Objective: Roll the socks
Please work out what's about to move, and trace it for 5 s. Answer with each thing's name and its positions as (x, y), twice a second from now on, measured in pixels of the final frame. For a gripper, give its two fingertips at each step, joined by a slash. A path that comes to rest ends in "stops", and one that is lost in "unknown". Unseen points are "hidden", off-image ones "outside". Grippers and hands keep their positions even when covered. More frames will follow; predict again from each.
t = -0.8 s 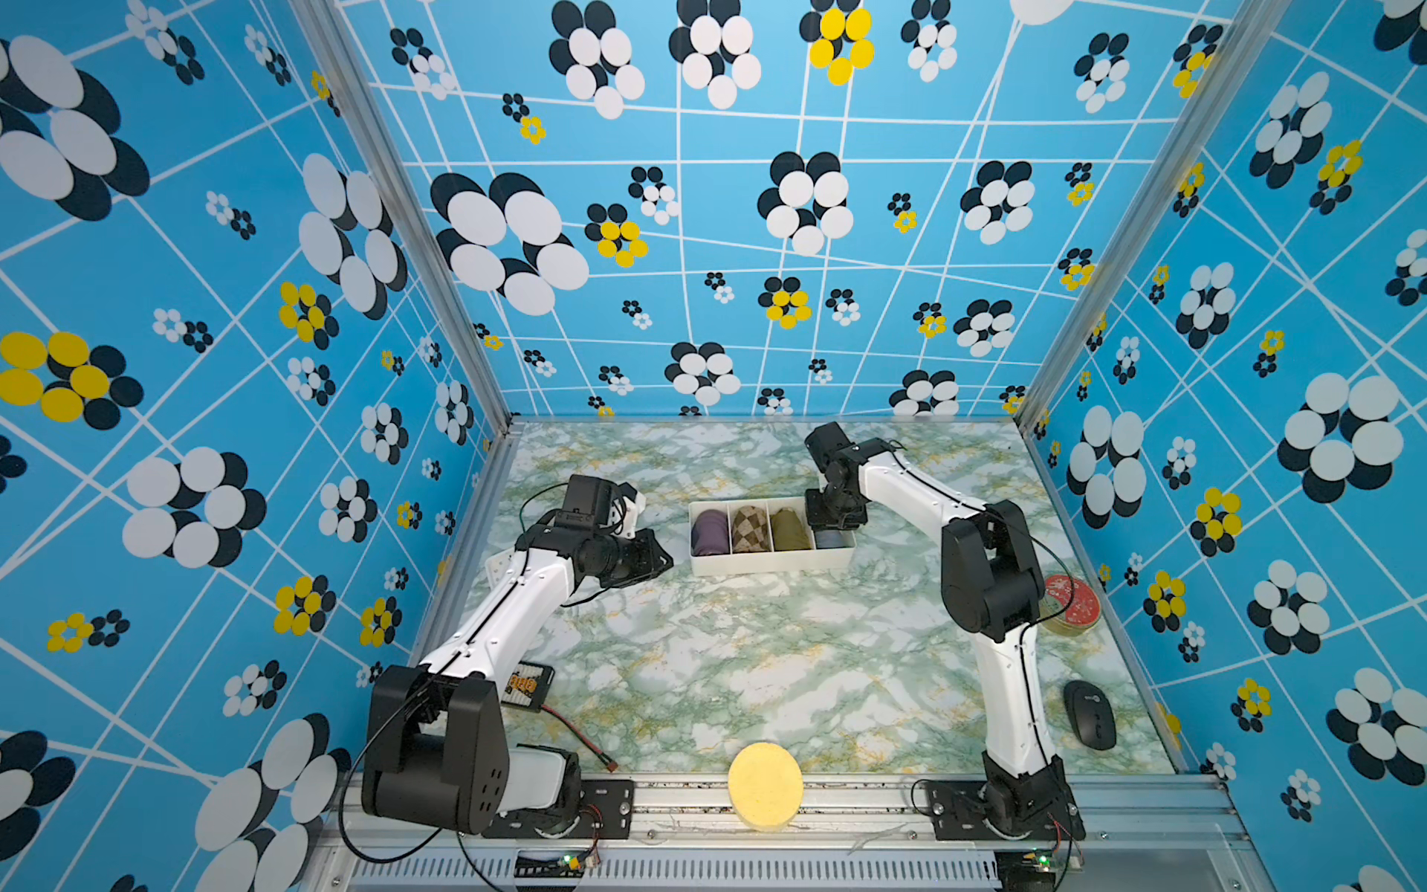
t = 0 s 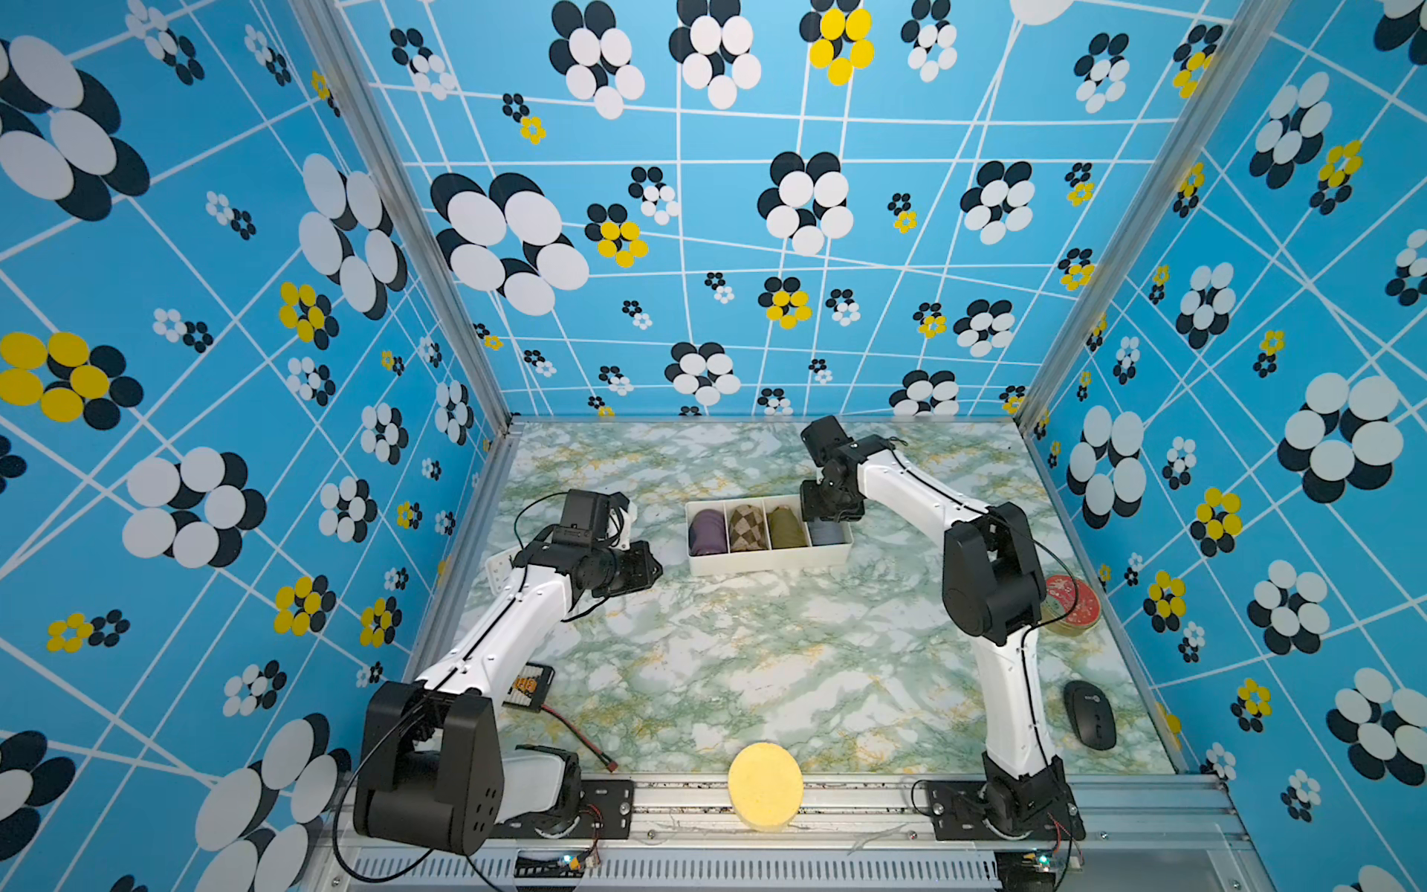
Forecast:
robot's left gripper: (653, 572)/(661, 570) (653, 572)/(661, 570) (653, 572)/(661, 570) (653, 572)/(661, 570) (653, 573)/(661, 571) (653, 572)/(661, 571) (644, 575)/(653, 573) (636, 572)/(646, 570) (623, 561)/(634, 559) (566, 556)/(611, 551) (562, 544)/(614, 540)
robot's right gripper: (808, 514)/(836, 514) (803, 506)/(832, 505) (813, 496)/(822, 496) (820, 502)/(825, 501) (815, 500)/(819, 500) (809, 500)/(812, 500) (838, 458)/(867, 460) (945, 522)/(985, 530) (949, 540)/(989, 548) stops

